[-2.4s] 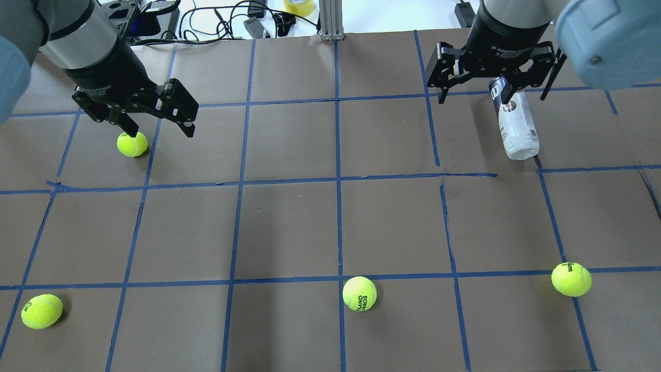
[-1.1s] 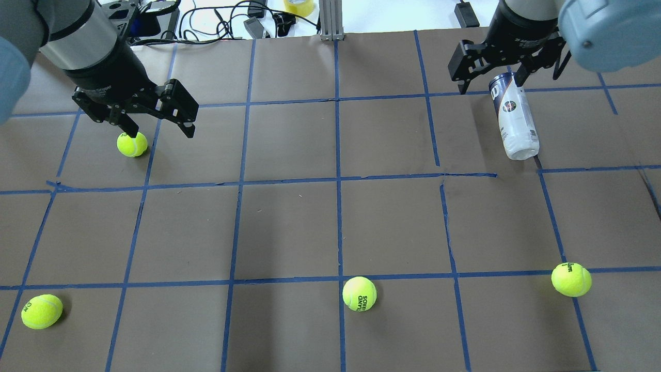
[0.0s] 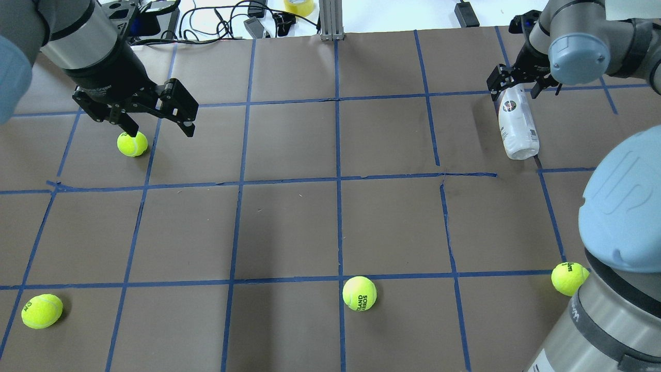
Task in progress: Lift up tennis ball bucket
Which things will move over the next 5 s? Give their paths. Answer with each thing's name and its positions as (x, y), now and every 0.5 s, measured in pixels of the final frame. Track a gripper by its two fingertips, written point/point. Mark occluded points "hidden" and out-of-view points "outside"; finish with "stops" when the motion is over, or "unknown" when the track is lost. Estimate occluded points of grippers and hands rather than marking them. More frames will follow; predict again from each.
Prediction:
white and blue tennis ball can: (514, 117) (514, 118) (514, 119) (513, 119) (513, 119) (513, 119) (514, 117) (512, 107) (462, 97) (405, 109) (352, 123)
robot's left gripper: (138, 134)/(190, 133) (138, 133)/(190, 133) (138, 133)/(190, 132) (138, 133)/(190, 132) (138, 133)/(190, 133) (137, 133)/(189, 132) (136, 132)/(188, 131) (136, 132)/(188, 131) (135, 131)/(187, 130) (132, 129)/(184, 128) (125, 127)/(177, 125)
robot's right gripper: (496, 98)/(532, 96) (493, 107)/(527, 104) (492, 114)/(526, 111) (491, 119)/(525, 116) (491, 123)/(524, 119) (491, 124)/(523, 120) (494, 123)/(522, 120) (494, 112)/(522, 109) (445, 105)/(473, 98) (379, 122)/(404, 106) (342, 137)/(358, 113)

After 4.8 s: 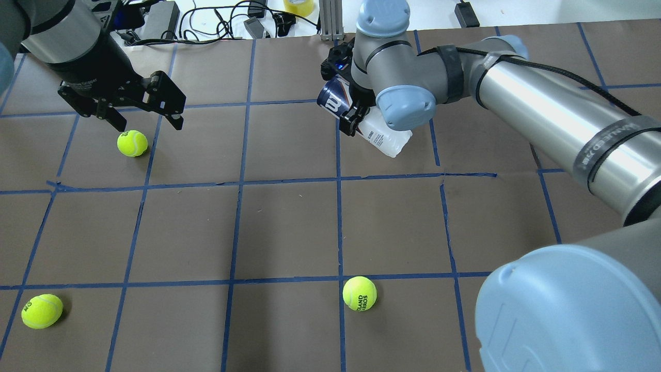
white and blue tennis ball can: (365, 118) (324, 134) (303, 155) (296, 163) (292, 166) stops
robot's left gripper: (127, 128)/(179, 126) (117, 127)/(169, 122) (109, 126)/(160, 119) (98, 127)/(148, 118) (97, 127)/(148, 118) (98, 127)/(149, 119) (103, 130)/(152, 121) (159, 131)/(197, 118) (199, 135)/(229, 121) (225, 144)/(250, 129) (243, 157)/(267, 142)
robot's right gripper: (353, 132)/(372, 111) (321, 150)/(331, 123) (301, 174)/(304, 146) (296, 179)/(295, 151) (295, 184)/(295, 152) (291, 177)/(294, 143) (303, 145)/(314, 112) (347, 115)/(369, 84) (400, 103)/(435, 75) (441, 104)/(489, 87) (459, 111)/(512, 103)

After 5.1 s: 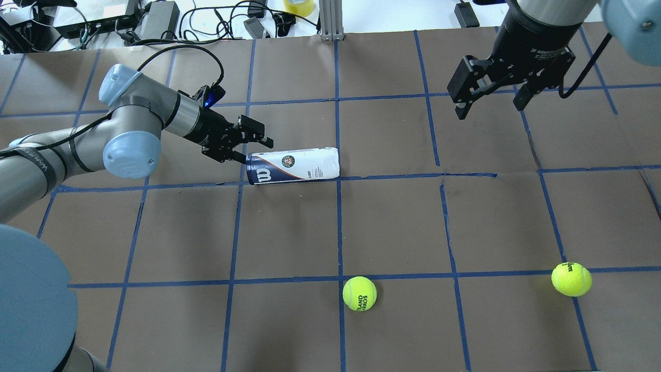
white and blue tennis ball can: (292, 166) (292, 166) (298, 165) (298, 161) (278, 144) (251, 131) (242, 121) (250, 117) (260, 115) stops
robot's left gripper: (247, 159)/(271, 144) (253, 165)/(277, 150) (257, 166)/(276, 154) (261, 155)/(266, 152) (245, 127)/(249, 124) (239, 98)/(240, 98) (238, 88)/(238, 87) (248, 84)/(249, 84) (263, 86)/(264, 86) (257, 87)/(276, 86) (242, 78)/(284, 78)
robot's right gripper: (461, 114)/(514, 106) (465, 116)/(519, 109) (470, 114)/(524, 108) (484, 116)/(540, 110) (482, 101)/(542, 102) (467, 78)/(524, 80) (440, 69)/(496, 69) (426, 58)/(479, 57) (427, 63)/(480, 62) (432, 78)/(486, 77) (440, 87)/(497, 86)

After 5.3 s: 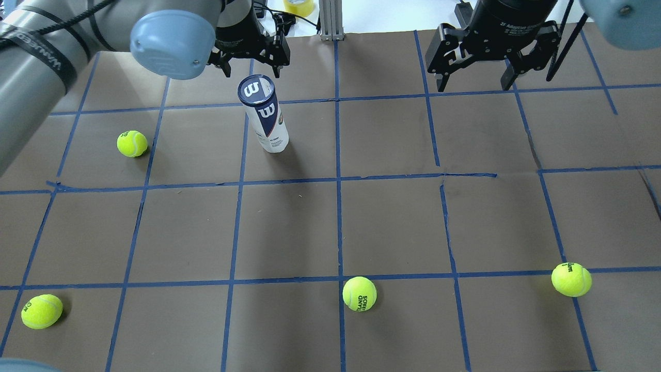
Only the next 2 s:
robot's left gripper: (229, 73)/(273, 73) (172, 72)/(222, 70) (149, 101)/(200, 98) (142, 113)/(194, 109) (137, 115)/(189, 111)

